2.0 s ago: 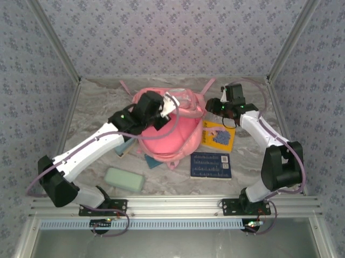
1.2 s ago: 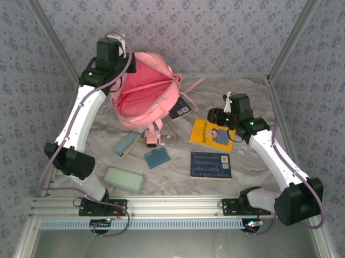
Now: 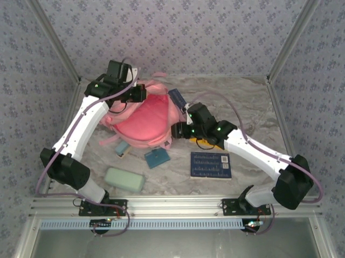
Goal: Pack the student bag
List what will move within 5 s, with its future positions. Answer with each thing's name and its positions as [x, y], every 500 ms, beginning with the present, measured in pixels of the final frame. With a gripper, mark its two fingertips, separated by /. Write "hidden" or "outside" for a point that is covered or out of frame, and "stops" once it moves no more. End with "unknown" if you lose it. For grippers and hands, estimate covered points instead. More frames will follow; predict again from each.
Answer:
pale green pencil case: [125, 180] [125, 180] [125, 180] [125, 180] [125, 180] [125, 180] [125, 180] [123, 178] [133, 161] [144, 137] [146, 114]
robot's left gripper: [144, 94]/[144, 94] [147, 100]/[149, 100] [141, 113]/[150, 116] [141, 111]/[141, 111] [131, 97]/[131, 97] [134, 97]/[134, 97] [135, 99]/[135, 99] [135, 99]/[135, 99] [131, 94]/[131, 94] [130, 90]/[130, 90] [142, 91]/[142, 91]
robot's right gripper: [173, 130]/[184, 129] [152, 106]/[156, 110] [146, 100]/[149, 105] [146, 99]/[149, 104] [159, 99]/[167, 102] [146, 170]/[153, 156] [131, 189]/[136, 171] [130, 189]/[135, 174] [138, 178]/[141, 169] [158, 145]/[163, 137] [150, 122]/[156, 116]

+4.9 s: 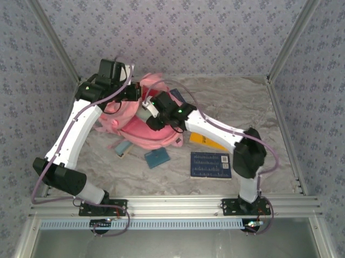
pink backpack: [140, 114] [142, 111] [139, 109] [138, 102] [136, 97] [134, 96] [133, 96] [133, 96] [134, 98] [136, 99] [154, 108]
pale green pencil case: [146, 114] hidden [136, 106] [137, 102] [136, 98] [134, 97] [132, 97] [131, 97] hidden hidden hidden
pink pencil sharpener: hidden [154, 139] [154, 139] [154, 139] hidden [154, 139] hidden hidden hidden [182, 117] [208, 112]
robot's left gripper: [140, 91]/[140, 91] [142, 87]/[142, 87] [133, 81]/[133, 81] [134, 77]/[134, 77] [135, 72]/[135, 72] [131, 72]/[131, 72] [131, 72]/[131, 72] [132, 74]/[132, 74] [132, 74]/[132, 74] [136, 76]/[136, 76] [162, 81]/[162, 81]
robot's right gripper: [151, 122]/[157, 116] [143, 115]/[153, 108] [141, 108]/[154, 98] [153, 139]/[164, 125] [145, 145]/[161, 138] [144, 140]/[164, 140] [141, 138]/[159, 140] [142, 142]/[157, 143] [148, 140]/[159, 139] [168, 131]/[181, 129] [204, 118]/[219, 116]

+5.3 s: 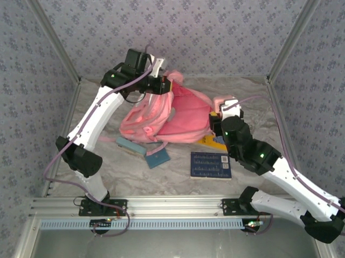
pink backpack: [167, 114] [167, 117] [173, 118] [170, 118] [171, 115] [158, 112] [145, 108] [140, 107] [140, 107] [140, 108] [144, 110]
pink pencil sharpener: [223, 104] [199, 110] [182, 120] hidden hidden hidden hidden hidden hidden hidden hidden
light blue stapler: [131, 147] [131, 147] [131, 147] [131, 148] [129, 150] [128, 150] [128, 150] [128, 150] [129, 151] [131, 153] [142, 147]
robot's left gripper: [170, 87]/[170, 87] [175, 93]/[175, 93] [176, 93]/[176, 93] [171, 92]/[171, 92] [157, 82]/[157, 82] [145, 77]/[145, 77] [139, 76]/[139, 76] stops
robot's right gripper: [215, 112]/[231, 110] [194, 120]/[207, 113] [172, 130]/[181, 123] [156, 130]/[168, 117] [179, 113]/[198, 103] [188, 112]/[204, 108] [146, 163]/[153, 146] [138, 162]/[142, 145] [132, 160]/[137, 146] [133, 160]/[136, 152] [144, 161]/[146, 154]

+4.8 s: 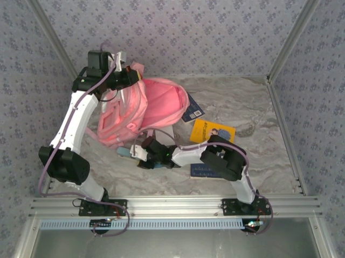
pink backpack: [140, 108] [152, 114] [164, 120] [162, 133] [163, 134] [159, 131] [154, 127] [141, 120] [133, 120] stops
pale green pencil case: hidden hidden [161, 121] [159, 132] [160, 134] [158, 133] [154, 131] [149, 124] hidden hidden hidden
light blue stapler: [132, 154] [157, 137] [182, 119] [184, 118] [164, 117] hidden hidden [149, 113] hidden hidden hidden
white notepad with blue edge: [164, 135] [166, 137] [168, 138] hidden hidden hidden hidden [169, 138] stops
robot's left gripper: [139, 77]/[139, 77] [140, 78]/[140, 78] [158, 89]/[158, 89] [158, 106]/[158, 106] [162, 110]/[162, 110] [161, 107]/[161, 107] [153, 100]/[153, 100] [131, 87]/[131, 87] [129, 89]/[129, 89] stops
robot's right gripper: [139, 162]/[141, 154] [151, 153]/[155, 145] [185, 133]/[192, 126] [191, 131]/[196, 124] [177, 128]/[181, 120] [164, 119]/[169, 108] [168, 117]/[177, 104] [180, 128]/[193, 117] [170, 168]/[176, 154] [166, 171]/[169, 157] [166, 165]/[166, 161]

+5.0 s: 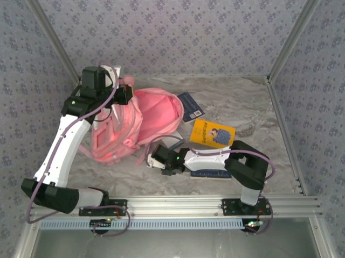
pink backpack: [134, 121] [137, 123] [143, 129] [150, 135] [154, 140] [150, 141] [152, 140] [154, 139] [153, 137] [148, 129] [134, 126]
pale green pencil case: hidden hidden hidden hidden hidden hidden [151, 144] [152, 144] [151, 142] [144, 134] hidden
teal wallet: hidden [164, 149] [164, 144] [164, 139] [164, 134] hidden hidden hidden hidden [139, 121] hidden
robot's left gripper: [131, 90]/[131, 90] [136, 93]/[136, 93] [149, 101]/[149, 101] [154, 112]/[154, 112] [155, 116]/[155, 116] [153, 119]/[153, 119] [153, 114]/[153, 114] [153, 113]/[153, 113] [152, 113]/[152, 113] [132, 97]/[132, 97] [126, 93]/[126, 93]
robot's right gripper: [166, 165]/[167, 161] [169, 156]/[169, 156] [189, 135]/[189, 135] [179, 136]/[179, 136] [159, 136]/[159, 136] [146, 135]/[144, 123] [156, 137]/[155, 125] [163, 129]/[165, 117] [175, 123]/[181, 111] [197, 112]/[211, 105] [192, 131]/[204, 132]

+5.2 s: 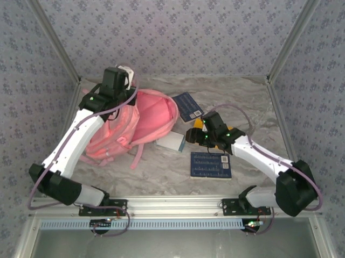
pink backpack: [127, 125] [120, 126] [118, 126] [118, 126] [118, 126] [118, 126] [120, 127] [130, 131] [142, 140] [142, 144] [142, 141]
white notepad with blue edge: [170, 141] [170, 142] [171, 143] [171, 143] [172, 143] [171, 143] [176, 140] [189, 133] [183, 137] [162, 147] [153, 141]
robot's left gripper: [130, 90]/[130, 90] [151, 117]/[151, 117] [157, 130]/[157, 130] [157, 132]/[157, 132] [158, 132]/[158, 132] [158, 131]/[158, 131] [156, 129]/[156, 129] [156, 117]/[156, 117] [154, 129]/[154, 129] [148, 129]/[148, 129] [150, 117]/[150, 117]
robot's right gripper: [188, 137]/[199, 140] [180, 141]/[191, 146] [177, 141]/[188, 145] [177, 140]/[189, 142] [174, 139]/[185, 142] [171, 134]/[177, 139] [171, 139]/[173, 140] [195, 132]/[197, 133] [186, 138]/[188, 138] [166, 145]/[168, 145] [142, 140]/[144, 140]

